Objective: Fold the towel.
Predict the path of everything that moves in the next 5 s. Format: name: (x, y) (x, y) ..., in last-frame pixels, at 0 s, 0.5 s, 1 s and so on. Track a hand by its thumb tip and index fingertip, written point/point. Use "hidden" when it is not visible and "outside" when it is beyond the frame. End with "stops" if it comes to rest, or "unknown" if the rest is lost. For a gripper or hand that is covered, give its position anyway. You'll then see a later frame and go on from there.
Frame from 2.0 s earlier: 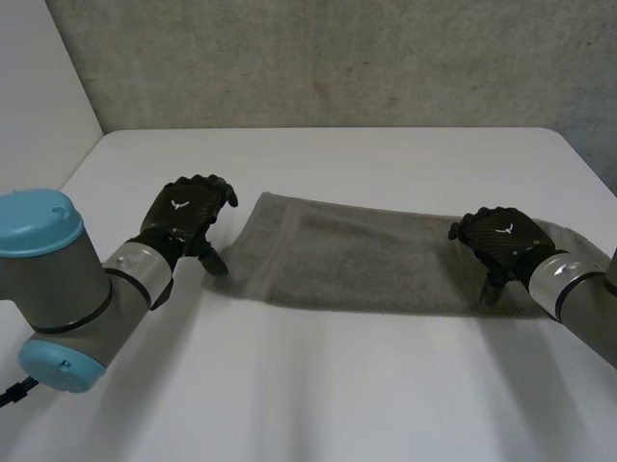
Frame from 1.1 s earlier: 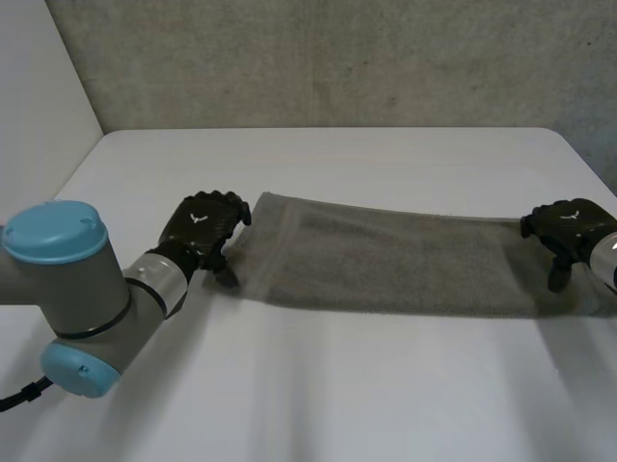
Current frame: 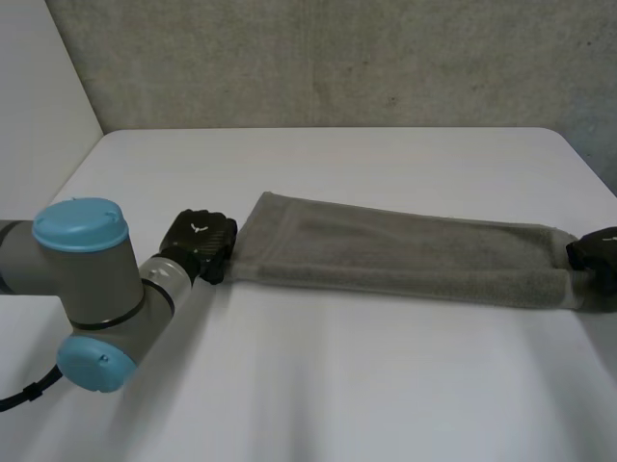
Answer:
gray towel: (409, 254) (378, 286) (364, 297) (358, 301) (353, 303) (357, 306) (354, 304) (344, 283) (341, 210) (337, 64) (326, 213)
left hand: (221, 278)/(230, 260) (183, 325)/(194, 303) (174, 297)/(199, 229) (208, 283)/(234, 214) (252, 272)/(276, 214) (271, 286)/(296, 231) (270, 265)/(283, 238) (243, 211)/(253, 189) (222, 155)/(233, 132) (186, 65)/(192, 43) (207, 261)/(222, 228)
right hand: (600, 292)/(576, 269) (541, 319)/(515, 298) (576, 300)/(517, 240) (537, 301)/(485, 250) (479, 307)/(445, 277) (534, 321)/(496, 297) (535, 299)/(501, 274) (500, 262)/(468, 243) (495, 153)/(466, 126) (489, 66)/(462, 27) (466, 235)/(435, 213)

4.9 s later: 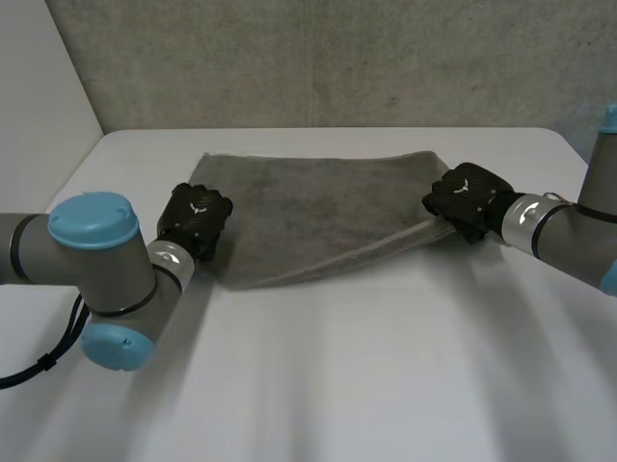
gray towel: (323, 212) (336, 217) (344, 220) (349, 225) (346, 222) (340, 190) (337, 123) (333, 57) (337, 104) (342, 179) (347, 254)
left hand: (208, 257)/(222, 229) (202, 277)/(223, 223) (196, 268)/(212, 233) (182, 260)/(195, 233) (161, 254)/(175, 227) (148, 251)/(163, 223) outside outside outside outside (177, 225)/(193, 195)
right hand: (461, 233)/(429, 210) (486, 243)/(460, 224) (490, 262)/(458, 236) (499, 294)/(467, 260) (521, 273)/(497, 248) (538, 236)/(522, 223) outside outside outside outside (532, 197)/(510, 179)

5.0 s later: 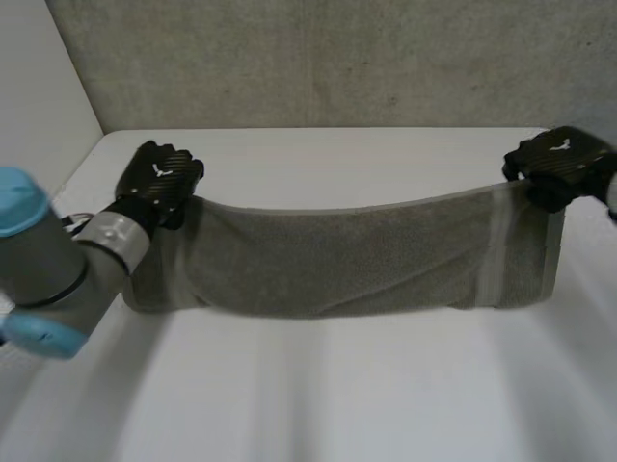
gray towel: (347, 254) (345, 259) (342, 264) (343, 265) (343, 265) (360, 271) (332, 277) (324, 278) (333, 279) stops
left hand: (177, 225)/(193, 195) (168, 252)/(194, 204) (159, 279)/(195, 213) (162, 281)/(196, 214) (165, 283)/(196, 214) (165, 275)/(195, 202) (172, 268)/(200, 192) (228, 280)/(252, 214) (233, 285)/(263, 213) (221, 253)/(253, 171) (219, 260)/(249, 176)
right hand: (532, 197)/(510, 179) (529, 241)/(492, 198) (526, 285)/(474, 218) (537, 288)/(501, 243) (548, 291)/(529, 268) (465, 218)/(450, 198) (319, 266)/(286, 221) (399, 314)/(360, 260) (446, 311)/(420, 280) (487, 265)/(469, 253) (465, 320)/(440, 280)

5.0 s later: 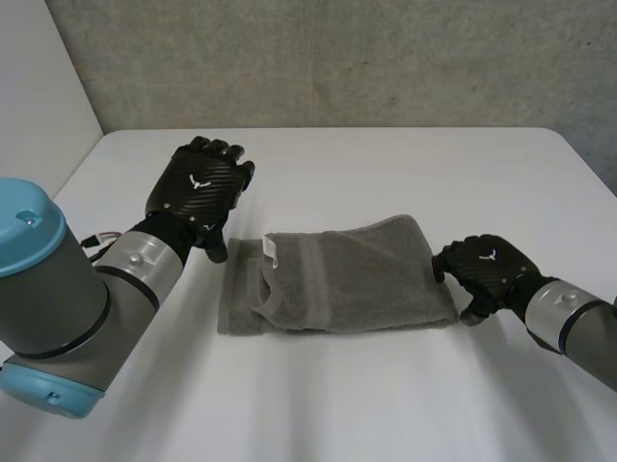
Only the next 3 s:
gray towel: (337, 280) (336, 279) (346, 274) (294, 297) (296, 300) stops
left hand: (219, 260)/(249, 176) (221, 259)/(251, 176) (215, 253)/(243, 169) (209, 260)/(226, 179) (267, 304)/(286, 225) (260, 346)/(267, 273) (206, 205)/(204, 114)
right hand: (465, 320)/(440, 280) (450, 314)/(430, 292) (461, 240)/(445, 220) (269, 336)/(234, 301) (373, 310)/(322, 234) (363, 321)/(325, 252) (475, 153)/(472, 46)

